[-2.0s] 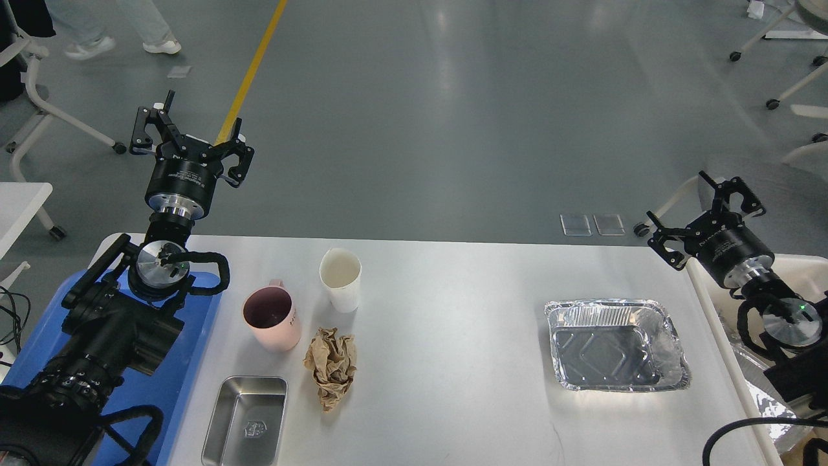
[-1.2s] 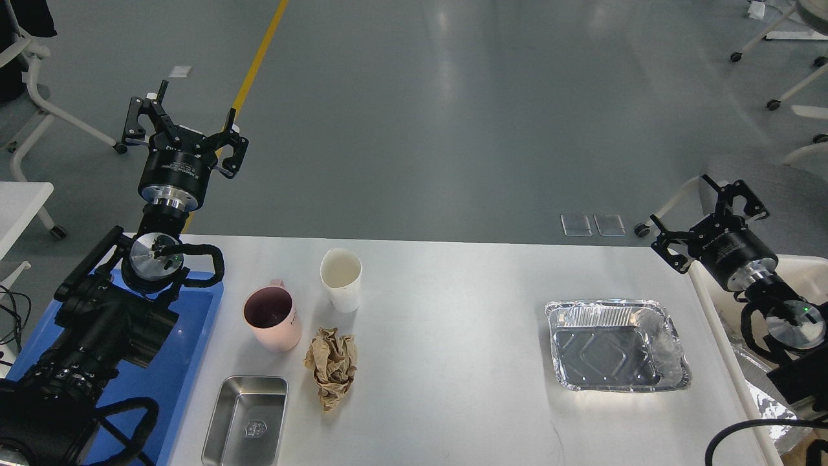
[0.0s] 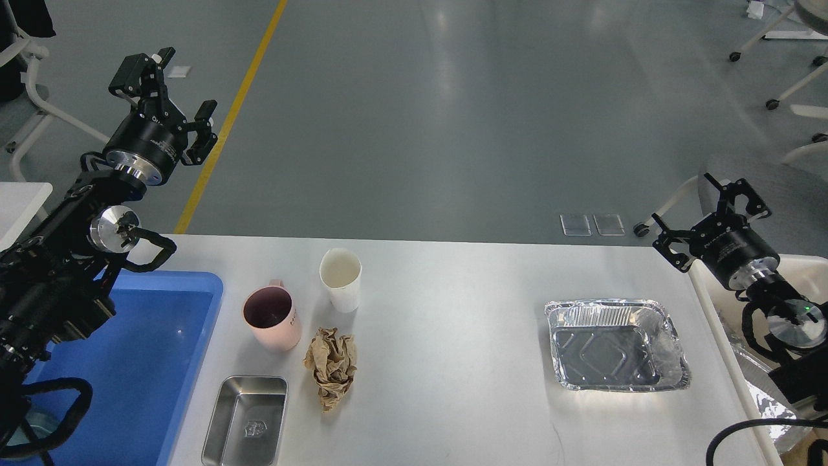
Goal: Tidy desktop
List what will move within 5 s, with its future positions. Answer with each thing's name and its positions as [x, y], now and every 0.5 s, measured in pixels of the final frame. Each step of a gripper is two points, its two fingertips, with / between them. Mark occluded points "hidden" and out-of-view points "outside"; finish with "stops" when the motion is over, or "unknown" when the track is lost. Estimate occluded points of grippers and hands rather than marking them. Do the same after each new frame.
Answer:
robot's left gripper: [179, 40]/[209, 91] [252, 114]/[232, 151] [206, 160]/[170, 185] [129, 204]/[86, 229] [38, 214]/outside [48, 218]/outside [168, 258]/[117, 265] [238, 295]/[196, 296] [258, 306]/[226, 308] [270, 313]/[251, 314] [250, 318]/[250, 318]
robot's right gripper: [701, 172]/[654, 208] [702, 172]/[654, 208] [695, 173]/[648, 210] [692, 175]/[646, 211] [685, 177]/[639, 213] [684, 176]/[638, 212] [687, 178]/[642, 215] [688, 182]/[643, 218] [693, 188]/[647, 224] [703, 187]/[657, 223] [709, 188]/[663, 225]

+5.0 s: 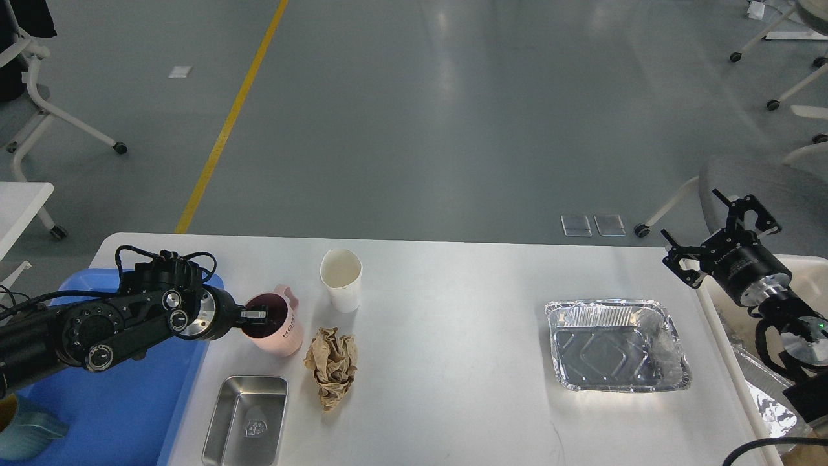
pink mug: [272, 321] [236, 318] [180, 310] [123, 301] [65, 276] [74, 338] [86, 380] [95, 400] [99, 404] [107, 421] [109, 427]
robot's left gripper: [250, 318]/[250, 318] [238, 321]/[238, 321] [176, 289]/[176, 289] [94, 294]/[94, 294] [26, 268]/[26, 268] [48, 338]/[48, 338] [42, 367]/[42, 367] [69, 394]/[69, 394] [76, 398]/[76, 398] [88, 419]/[77, 420] [99, 409]/[66, 410]

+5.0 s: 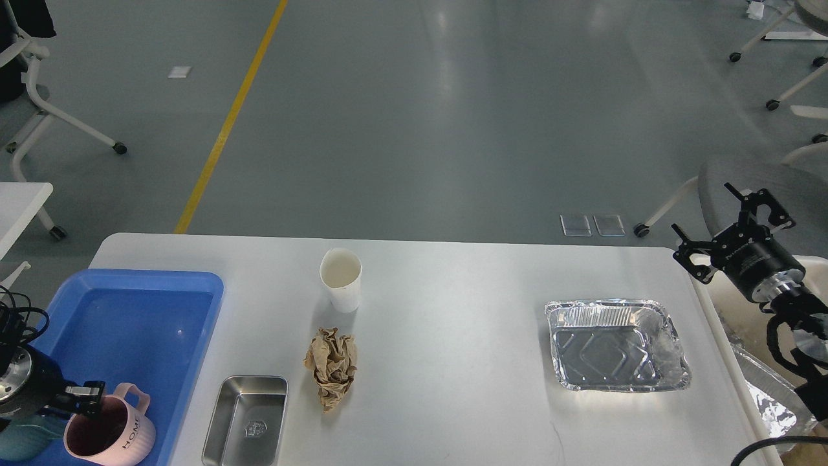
robot's left gripper: [100, 408]/[65, 410] [113, 365]/[51, 370] [85, 233]/[23, 249] [43, 113]/outside [16, 4]/outside outside/[15, 16] outside [118, 91]/[85, 113] [153, 211]/[114, 214] [165, 235]/[138, 235] [161, 235]/[139, 235]
robot's right gripper: [721, 182]/[674, 219] [721, 181]/[673, 218] [719, 178]/[671, 215] [717, 177]/[669, 215] [714, 178]/[668, 215] [713, 178]/[666, 216] [712, 180]/[665, 217] [711, 181]/[665, 219] [705, 183]/[660, 221] stops

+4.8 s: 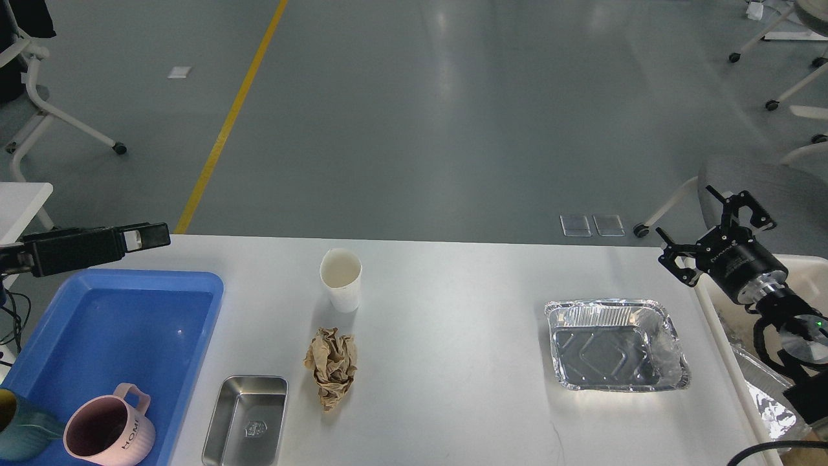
small stainless steel tray: [246, 421] [246, 421] [246, 421] [246, 421] [246, 421] [246, 421] [246, 421] [244, 421] [241, 423] [211, 377] [176, 296]
robot's left gripper: [176, 227]/[157, 227] [144, 277]/[120, 282] [161, 314]/[129, 315] [192, 392]/[148, 387] [197, 404]/[148, 403] [223, 415]/[181, 414] [237, 422]/[206, 421] [223, 437]/[219, 437] [215, 443]/[215, 443] [180, 377]/[180, 377] [170, 242]/[170, 242]

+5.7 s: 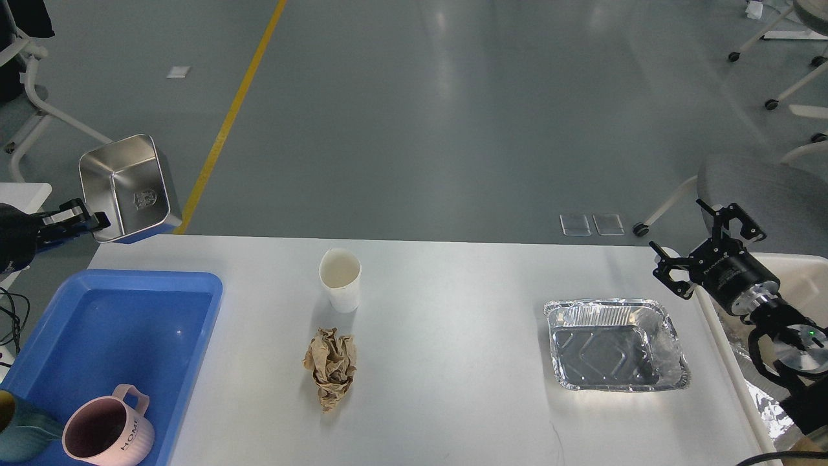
small stainless steel tray: [129, 189] [125, 228] [122, 271] [118, 315] [131, 320] stops
robot's left gripper: [102, 218]/[102, 218] [106, 286]/[106, 286] [74, 337]/[73, 337] [97, 344]/[93, 346] [108, 335]/[87, 349] [170, 250]/[133, 278] outside/[176, 40] outside outside/[231, 53] [192, 9]/[235, 63] [185, 34]/[231, 84]
robot's right gripper: [693, 198]/[651, 237] [697, 201]/[655, 240] [698, 202]/[656, 240] [705, 200]/[663, 239] [707, 202]/[665, 240] [707, 202]/[664, 241] [705, 209]/[664, 248] [712, 202]/[670, 242] [718, 196]/[674, 234] [760, 178]/[704, 211] [733, 191]/[703, 241]

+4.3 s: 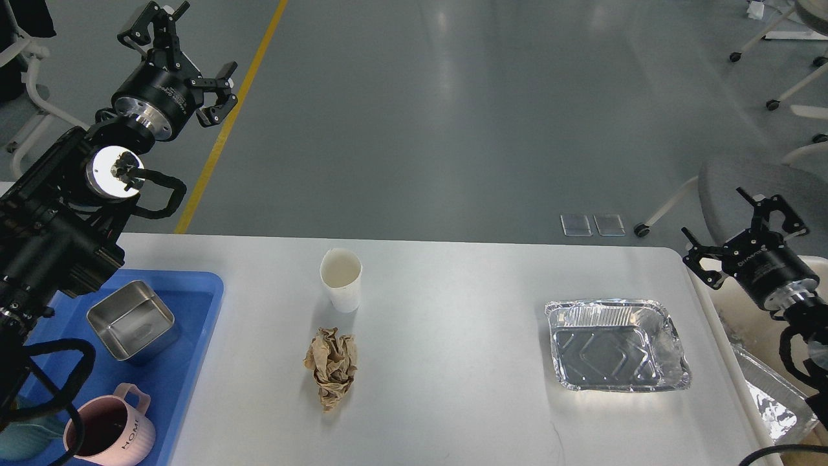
robot's left gripper: [190, 7]/[232, 62] [192, 24]/[234, 76] [185, 42]/[231, 91] [188, 50]/[235, 98] [197, 51]/[245, 98] [200, 52]/[247, 99] [204, 64]/[249, 110] [203, 70]/[248, 116] [205, 68]/[250, 114] [219, 73]/[263, 119] [222, 79]/[265, 124]
robot's right gripper: [732, 186]/[683, 223] [773, 156]/[715, 195] [741, 224]/[756, 272] [826, 287]/outside outside outside outside outside outside outside outside

